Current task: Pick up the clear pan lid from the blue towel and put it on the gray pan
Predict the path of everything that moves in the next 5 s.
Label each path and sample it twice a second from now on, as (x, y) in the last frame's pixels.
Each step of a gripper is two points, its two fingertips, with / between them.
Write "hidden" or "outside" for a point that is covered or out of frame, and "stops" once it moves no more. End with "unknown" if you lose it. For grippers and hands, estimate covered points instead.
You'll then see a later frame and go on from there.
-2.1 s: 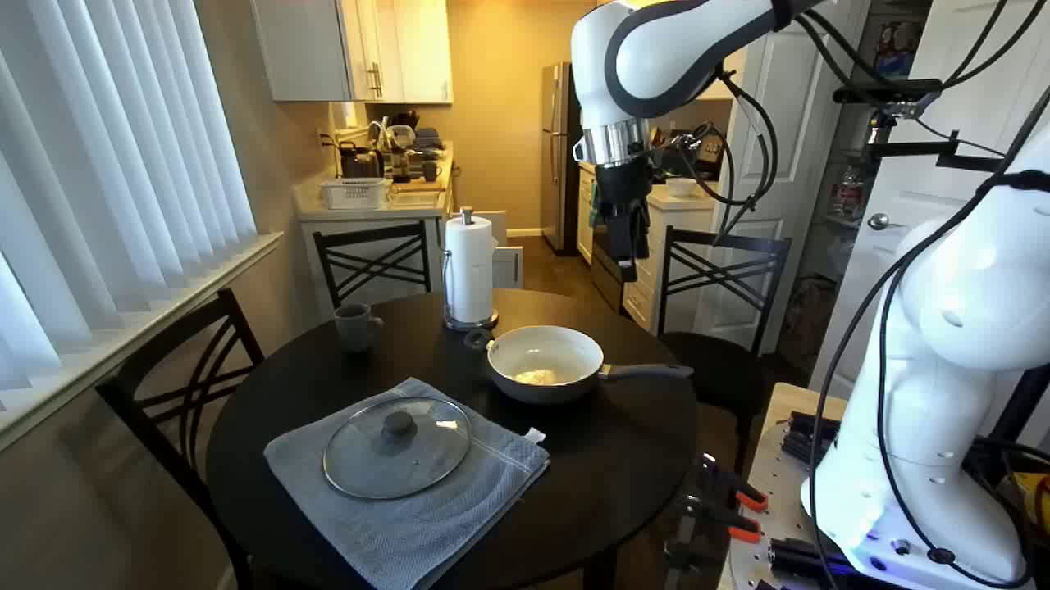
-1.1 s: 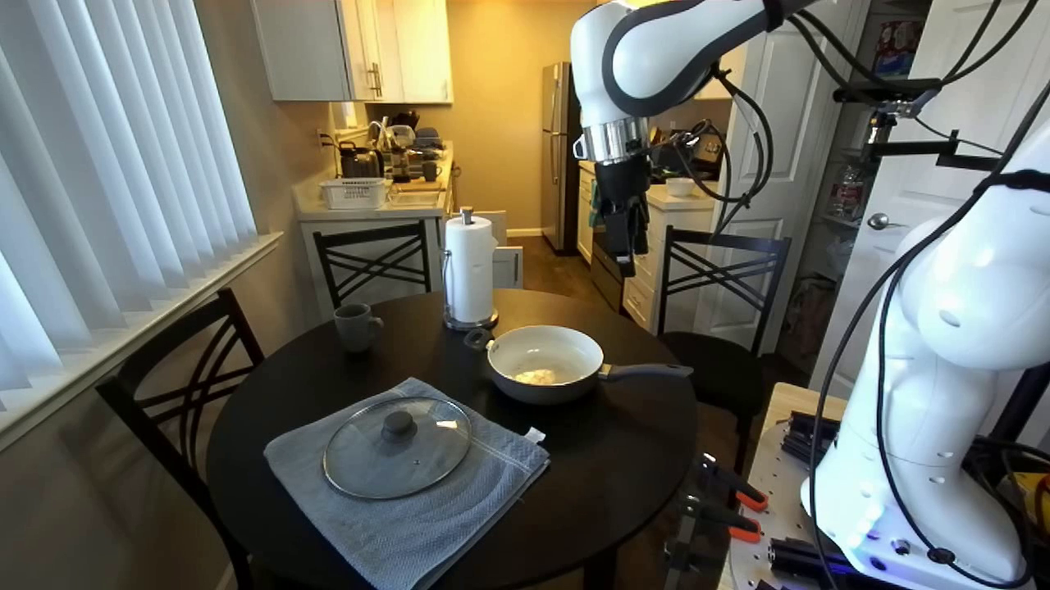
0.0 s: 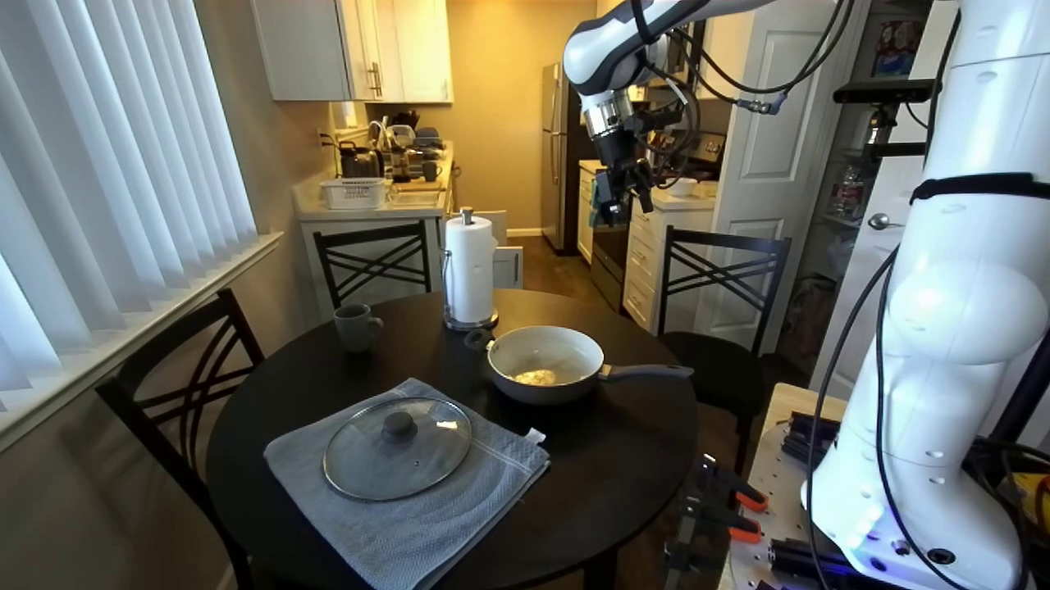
gripper: (649, 212)/(625, 224) (649, 212)/(625, 224) (649, 212)/(625, 224) (587, 211)/(564, 225) (500, 260)/(485, 291) (497, 263)/(481, 294) (497, 263)/(481, 295) (497, 263)/(481, 295) (462, 261)/(441, 291) (406, 331)/(382, 367) (400, 375)/(374, 408)

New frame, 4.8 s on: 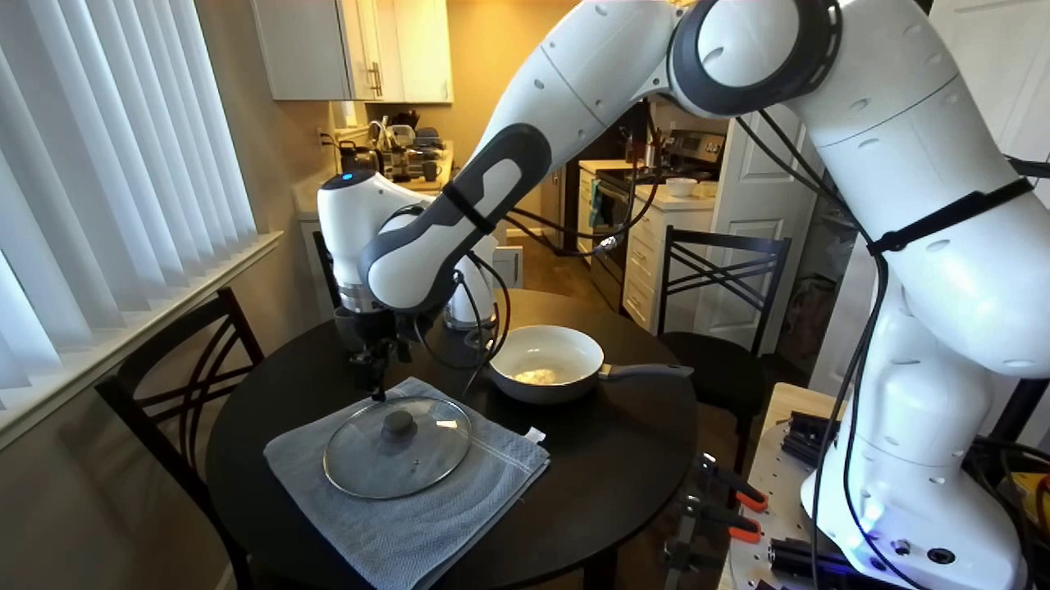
clear glass pan lid: (397, 446) (397, 446) (397, 446) (397, 446) (397, 446) (397, 446) (397, 446) (397, 446) (397, 443) (398, 419) (417, 387)
gripper: (405, 362)/(380, 397) (392, 393)/(364, 426) (404, 405)/(374, 434) (413, 406)/(382, 433) (411, 409)/(384, 433) (406, 415)/(387, 432) (416, 405)/(387, 432) (411, 413)/(391, 432) (409, 414)/(391, 431) (409, 390)/(389, 405) (417, 354)/(397, 367)

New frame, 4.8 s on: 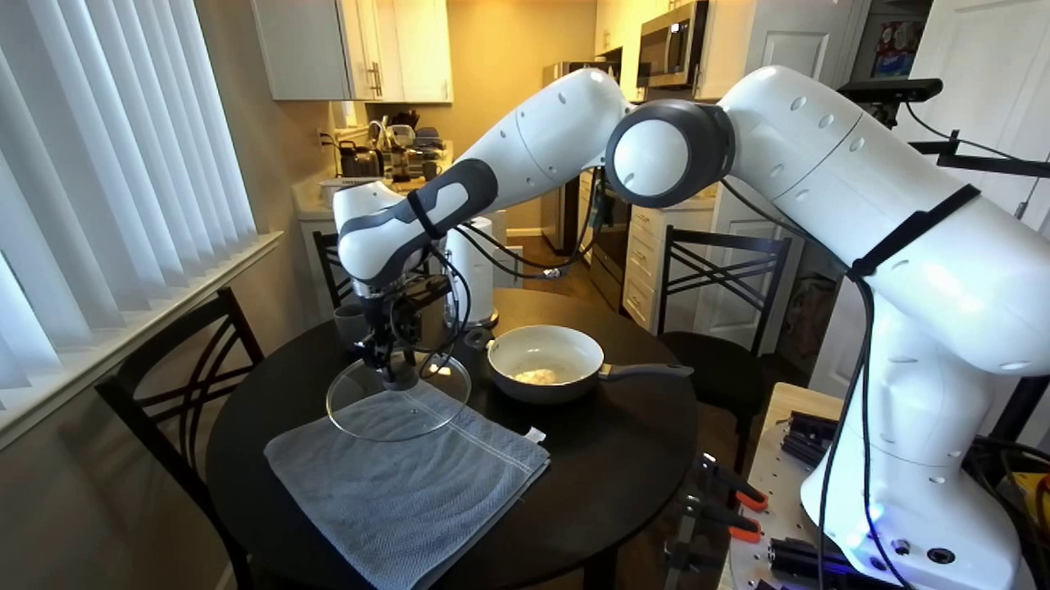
clear glass pan lid: (399, 393) (444, 378) (490, 363) (525, 355) (536, 353) (540, 352) stops
gripper: (411, 365)/(391, 379) (440, 340)/(421, 353) (497, 335)/(478, 344) (537, 332)/(518, 339) (547, 332)/(527, 338) (553, 331)/(533, 336) (552, 330)/(532, 336) (551, 330)/(531, 335) (554, 332)/(534, 336) (558, 334)/(538, 339) (566, 334)/(534, 341)

